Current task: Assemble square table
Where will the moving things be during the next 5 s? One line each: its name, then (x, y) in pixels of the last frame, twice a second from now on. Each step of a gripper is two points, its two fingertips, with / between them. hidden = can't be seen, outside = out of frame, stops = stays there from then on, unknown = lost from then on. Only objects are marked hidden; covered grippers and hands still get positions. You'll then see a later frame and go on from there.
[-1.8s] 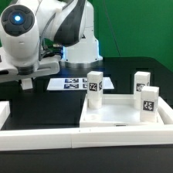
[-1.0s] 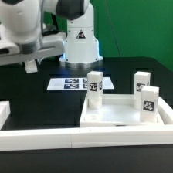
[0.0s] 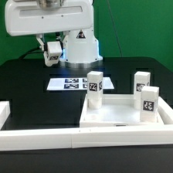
white table leg: (52, 53) (54, 53) (71, 34) (84, 13) (101, 9) (109, 13) (111, 11) (112, 7) (107, 7) (103, 7) (99, 7)
gripper: (46, 51)/(58, 49) (42, 51)/(54, 50) (66, 22)/(80, 21) (75, 2)/(89, 2) outside (101, 6)/(115, 4) (101, 7)/(115, 6) outside outside outside outside

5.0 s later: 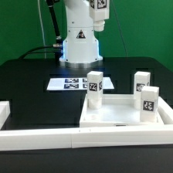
white table leg: (99, 7) (94, 8) (94, 12) (82, 26) (75, 52) (78, 59) (73, 61) (69, 75) (73, 73) (84, 69) (96, 64)
gripper: outside (85, 0)/outside (88, 3)/(101, 0) (74, 21)/(86, 17) (63, 54)/(75, 50) (70, 53)/(83, 49) (66, 55)/(79, 51) (60, 67)/(75, 65) (61, 65)/(77, 63) (84, 56)/(100, 53) (86, 54)/(103, 52)

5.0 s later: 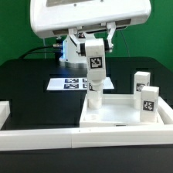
white table leg: (96, 64) (98, 62) (121, 55) (129, 50) (125, 51) (117, 57) (111, 62) (105, 66) (98, 76) (94, 91) (97, 93)
gripper: (86, 54)/(103, 52) (95, 51)/(111, 49) (111, 45)/(128, 43) (120, 39)/(136, 36) (116, 40)/(131, 37) (110, 48)/(125, 45) (105, 48)/(119, 46) (93, 58)/(108, 57) (93, 61)/(108, 59) (87, 85)/(101, 86) (91, 84)/(106, 84)

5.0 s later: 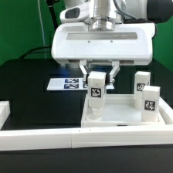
white table leg: (97, 93) (99, 95) (101, 96) (97, 97) (96, 98) (95, 100) (98, 102) (100, 102) stops
white table leg: (95, 88) (94, 88) (87, 89) (87, 89) (88, 89) (89, 89) (87, 90) stops
white table leg: (142, 88) (140, 88) (132, 86) (132, 86) (133, 86) (133, 86) (131, 86) (129, 85) stops
white table leg: (151, 104) (151, 104) (152, 101) (152, 101) (151, 102) (151, 102) (152, 101) stops
gripper: (91, 84)/(106, 84) (92, 85)/(107, 86) (96, 86)/(110, 86) (92, 86)/(107, 87) (90, 86)/(105, 87) (89, 92)/(104, 93) (96, 93)/(110, 94) (88, 95)/(117, 97) (86, 95)/(119, 97) (82, 94)/(114, 95) (86, 93)/(117, 89)

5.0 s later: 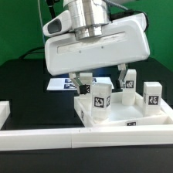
white square tabletop: (119, 111) (119, 111) (119, 111) (119, 112) (122, 112) (125, 113) (128, 113) stops
white table leg: (86, 90) (85, 90) (85, 90) (85, 91) (88, 90) (93, 90) (96, 89) stops
white table leg: (129, 85) (129, 85) (128, 85) (129, 86) (133, 86) (139, 88) (143, 89) stops
white table leg: (152, 99) (152, 99) (152, 99) (153, 100) (155, 101) (157, 103) (159, 105) stops
gripper: (86, 93)/(117, 89) (90, 99)/(121, 95) (94, 98)/(109, 97) (95, 98)/(107, 99) (103, 100)/(105, 103) (95, 98)/(113, 103) (88, 99)/(118, 101) (88, 100)/(117, 99) (95, 100)/(110, 100) (97, 99)/(105, 101) (98, 99)/(102, 102)

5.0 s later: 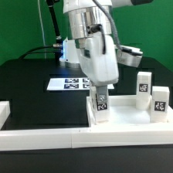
white table leg: (101, 105) (103, 106) (103, 106) (102, 106) (103, 106) (105, 106) (102, 106) stops
gripper: (98, 99)/(102, 102) (97, 98)/(105, 101) (93, 97)/(117, 100) (86, 100)/(118, 101) (95, 101)/(107, 102) (101, 100)/(103, 103) (102, 99)/(102, 105) (94, 99)/(114, 104) (80, 100)/(112, 100) (88, 100)/(106, 101) (92, 100)/(102, 102)

